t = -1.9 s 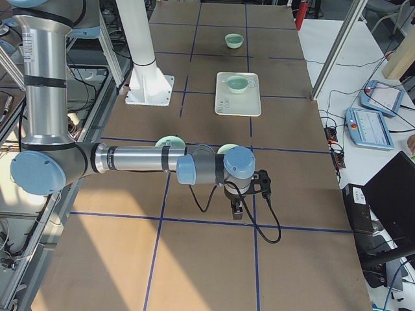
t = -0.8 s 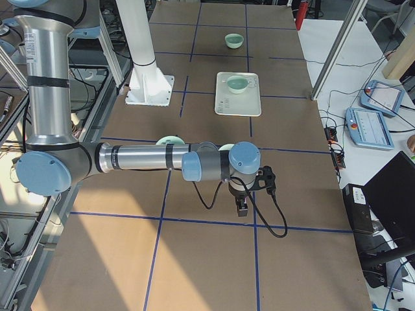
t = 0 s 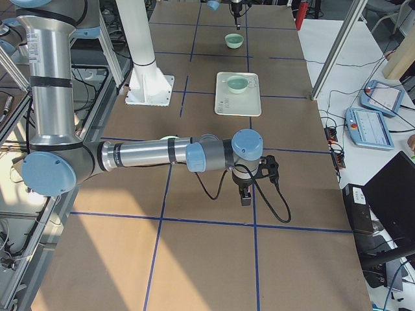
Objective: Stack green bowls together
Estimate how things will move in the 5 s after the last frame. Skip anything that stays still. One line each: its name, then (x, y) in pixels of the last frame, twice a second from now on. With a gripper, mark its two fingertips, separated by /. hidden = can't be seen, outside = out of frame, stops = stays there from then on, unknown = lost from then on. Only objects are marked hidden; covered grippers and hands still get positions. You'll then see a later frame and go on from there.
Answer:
green bowl: (234, 41) (234, 41) (235, 41) (238, 40) (246, 37) (249, 40) (245, 55) (241, 69) (239, 76) (239, 79) (238, 81)
left gripper: (246, 205)/(245, 200) (248, 204)/(246, 199) (249, 202)/(247, 197) (249, 198)/(248, 193) (248, 188)/(247, 183) (245, 180)/(245, 175) (239, 178)/(239, 172) (232, 176)/(232, 169) stops
right gripper: (238, 30)/(238, 27) (236, 35)/(236, 32) (235, 38)/(235, 36) (236, 36)/(236, 34) (243, 32)/(242, 30) (245, 36)/(244, 34) (240, 50)/(239, 49) (235, 65)/(233, 65) (234, 72)/(232, 71) (236, 70)/(232, 68) (238, 67)/(232, 63)

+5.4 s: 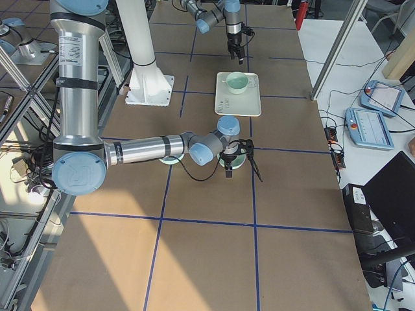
green bowl: (231, 157) (231, 157) (232, 151) (234, 134) (237, 113) (241, 81) (240, 79) (240, 77) (238, 78) stops
left gripper: (229, 178)/(229, 169) (228, 176)/(228, 169) (228, 168)/(229, 162) (231, 149)/(232, 143) (235, 127)/(236, 122) (239, 96)/(240, 91) (238, 91)/(239, 87) (238, 85)/(238, 82) (237, 86)/(237, 81) (238, 89)/(238, 84) (240, 94)/(240, 88)
right gripper: (241, 64)/(233, 59) (245, 52)/(238, 47) (249, 41)/(243, 36) (250, 31)/(246, 27) (250, 22)/(249, 19) (248, 14)/(247, 12) outside outside outside outside outside

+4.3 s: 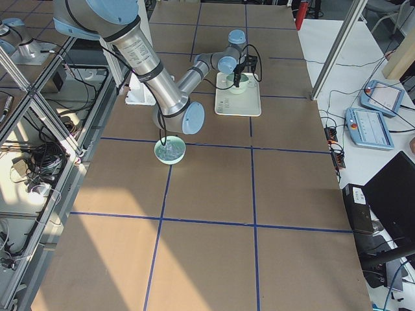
left gripper: (237, 87)/(237, 82) (240, 92)/(240, 87) (244, 112)/(246, 108) (250, 141)/(255, 138) (250, 189)/(257, 188) (245, 227)/(251, 224) (243, 235)/(247, 231) (242, 238)/(244, 233) stops

